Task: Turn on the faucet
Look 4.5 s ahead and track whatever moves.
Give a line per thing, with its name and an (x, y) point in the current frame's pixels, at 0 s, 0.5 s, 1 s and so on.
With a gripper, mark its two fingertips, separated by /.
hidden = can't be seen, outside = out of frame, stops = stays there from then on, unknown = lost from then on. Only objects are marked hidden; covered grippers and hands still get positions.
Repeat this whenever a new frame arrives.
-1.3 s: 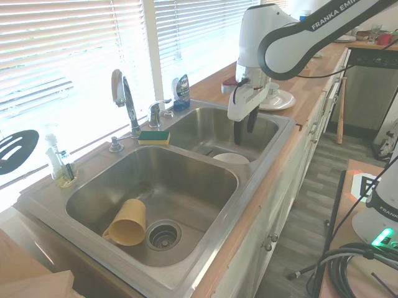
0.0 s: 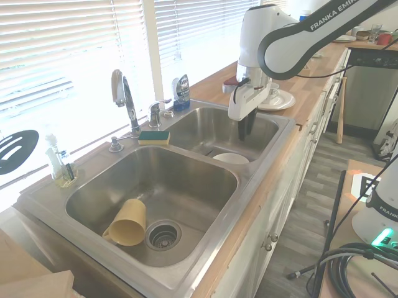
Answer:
gripper: (249, 135)/(243, 141) (247, 137)/(245, 139) (218, 128)/(218, 128) (188, 119)/(188, 119) (171, 109)/(171, 109) (165, 106)/(165, 106) (162, 99)/(162, 99) (161, 96)/(161, 96) (171, 110)/(171, 110) (205, 127)/(205, 127)

